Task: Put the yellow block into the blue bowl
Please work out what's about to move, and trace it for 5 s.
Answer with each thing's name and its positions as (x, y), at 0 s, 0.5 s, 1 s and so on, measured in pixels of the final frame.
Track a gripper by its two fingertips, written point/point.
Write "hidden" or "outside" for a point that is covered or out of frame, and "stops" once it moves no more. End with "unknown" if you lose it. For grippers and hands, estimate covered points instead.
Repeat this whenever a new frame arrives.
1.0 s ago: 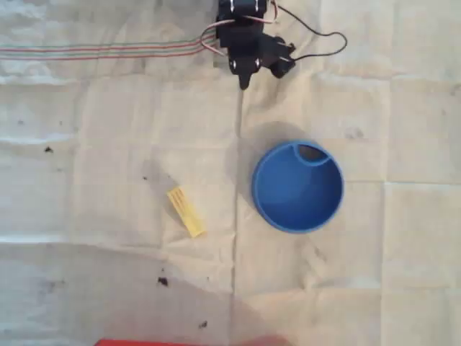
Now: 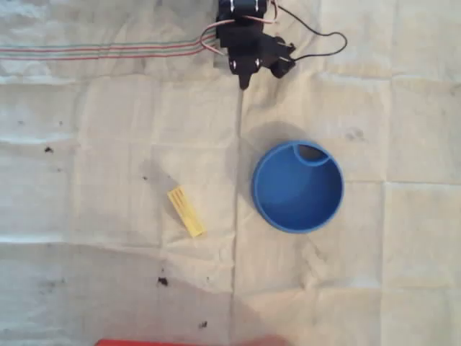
gripper: (243, 87)/(243, 87) (244, 93)/(244, 93) (247, 112)/(247, 112) (228, 170)/(228, 170) (200, 197)/(200, 197) (188, 202)/(188, 202) (180, 199)/(180, 199) (186, 201)/(180, 204) (187, 201)/(164, 214) (198, 204)/(175, 217) (200, 199)/(178, 212)

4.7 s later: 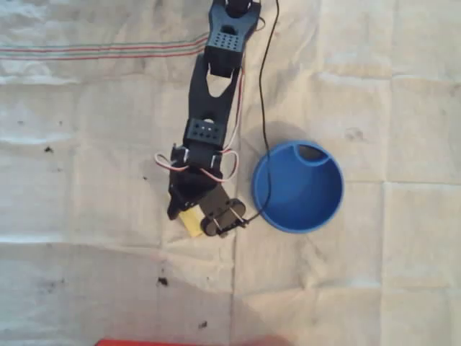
yellow block: (187, 211) (187, 211) (187, 211) (192, 209) (203, 212) (262, 217) (313, 202) (305, 193) (302, 193) (298, 193) (287, 197)
gripper: (198, 204)/(175, 217) (200, 199)/(178, 212) (198, 196)/(175, 209) (188, 191)/(183, 193) (185, 197)/(179, 201) (235, 213)/(230, 218) (295, 188)/(292, 194) (279, 179)/(275, 186) (270, 175)/(267, 181) (275, 180)/(272, 186) (275, 180)/(261, 206)

